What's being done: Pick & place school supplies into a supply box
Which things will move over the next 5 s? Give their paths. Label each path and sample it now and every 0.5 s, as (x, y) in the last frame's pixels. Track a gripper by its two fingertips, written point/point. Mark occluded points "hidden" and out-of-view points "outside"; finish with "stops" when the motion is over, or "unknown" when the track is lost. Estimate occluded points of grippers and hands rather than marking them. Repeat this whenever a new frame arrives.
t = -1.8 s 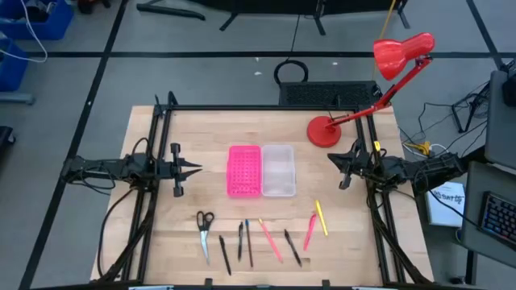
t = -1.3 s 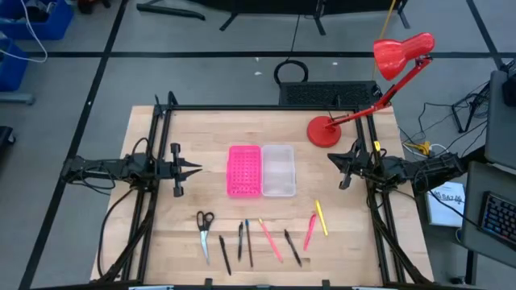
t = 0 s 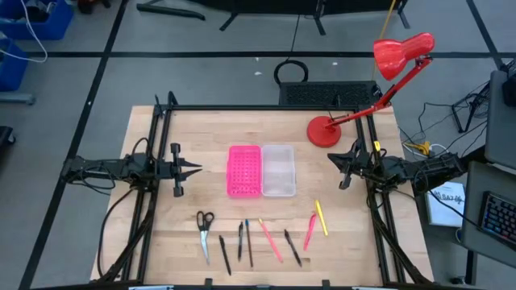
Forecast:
robot's right gripper: (327, 156)/(327, 156) (327, 156)/(327, 156) (327, 156)/(327, 156) (328, 155)/(328, 155) (328, 155)/(328, 155) (328, 155)/(328, 155) (333, 148)/(333, 148) (312, 162)/(312, 162) (316, 209)/(316, 209) (324, 213)/(331, 209) (316, 221)/(327, 217)

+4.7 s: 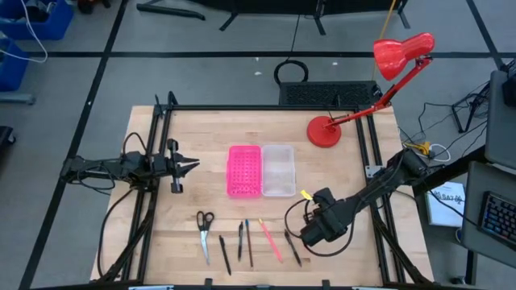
yellow highlighter: hidden hidden hidden hidden hidden (289, 173) (284, 172) (279, 171) (275, 171) stops
robot's right gripper: (324, 212)/(334, 208) (316, 223)/(326, 220) (322, 227)/(328, 224) (326, 225)/(327, 224) (324, 215)/(325, 215) (287, 187)/(288, 187) (272, 178)/(272, 178) (273, 178)/(274, 178) (271, 174)/(274, 174) (298, 179)/(301, 176) (319, 156)/(319, 156)

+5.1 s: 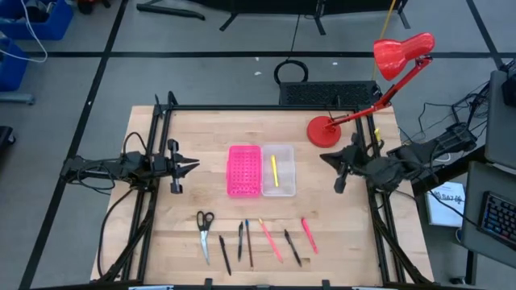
pink highlighter: (310, 235) (310, 235) hidden hidden hidden hidden hidden hidden (310, 235) (302, 214) (282, 172)
robot's right gripper: (321, 155)/(321, 155) (309, 183)/(309, 183) (291, 219)/(291, 219) (303, 234)/(303, 234) (301, 235)/(308, 232) (301, 240)/(310, 236) (305, 240)/(313, 235) (313, 240)/(317, 236) (310, 232)/(311, 232) (304, 218)/(305, 217) (280, 177)/(281, 177)

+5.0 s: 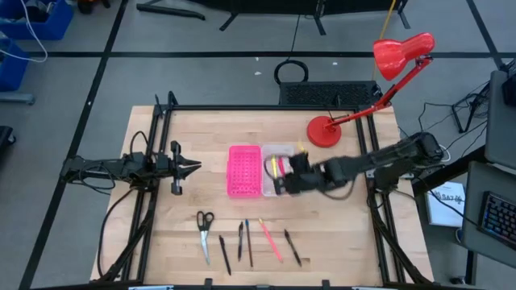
pink highlighter: (282, 172) (285, 162) (282, 164) (280, 166) stops
robot's left gripper: (201, 163)/(201, 166) (202, 164)/(202, 167) (202, 163)/(202, 165) (202, 163)/(202, 166) (202, 163)/(203, 166) (202, 163)/(202, 166) (203, 169)/(203, 172) (203, 159)/(203, 162) (204, 160)/(204, 163) (203, 156)/(204, 159) (198, 143)/(198, 144)
robot's right gripper: (280, 177)/(281, 177) (282, 162)/(283, 162) (277, 168)/(278, 168) (274, 169)/(278, 168) (275, 150)/(281, 147) (287, 150)/(288, 150) (312, 146)/(312, 146) (314, 157)/(314, 157) (316, 166)/(316, 166) (321, 166)/(321, 166) (319, 169)/(319, 169)

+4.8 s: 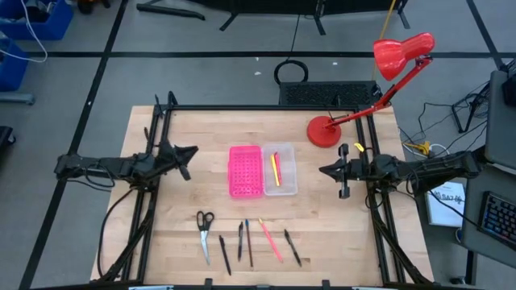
robot's left gripper: (198, 146)/(198, 148) (205, 137)/(205, 137) (197, 165)/(197, 165) (199, 201)/(199, 201) (204, 218)/(205, 218) (204, 216)/(207, 216) (195, 220)/(205, 221) (201, 216)/(211, 215) (200, 216)/(210, 214) stops

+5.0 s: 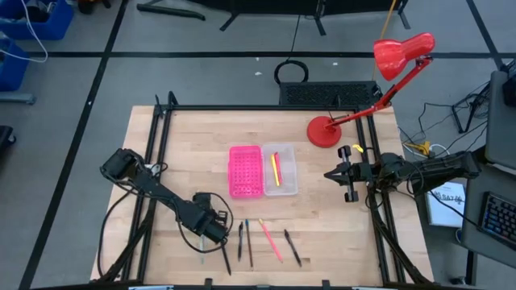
black-handled scissors: (203, 234) (203, 233) (218, 222) (257, 188) (282, 164) (280, 165) (277, 166) stops
robot's left gripper: (204, 215)/(207, 215) (205, 213)/(208, 214) (218, 203)/(221, 203) (270, 165)/(272, 166) (294, 142)/(296, 142) (281, 143)/(284, 143) (279, 147)/(282, 147) (278, 151)/(281, 151) (275, 151)/(281, 153) (273, 142)/(281, 146) (217, 129)/(217, 129)

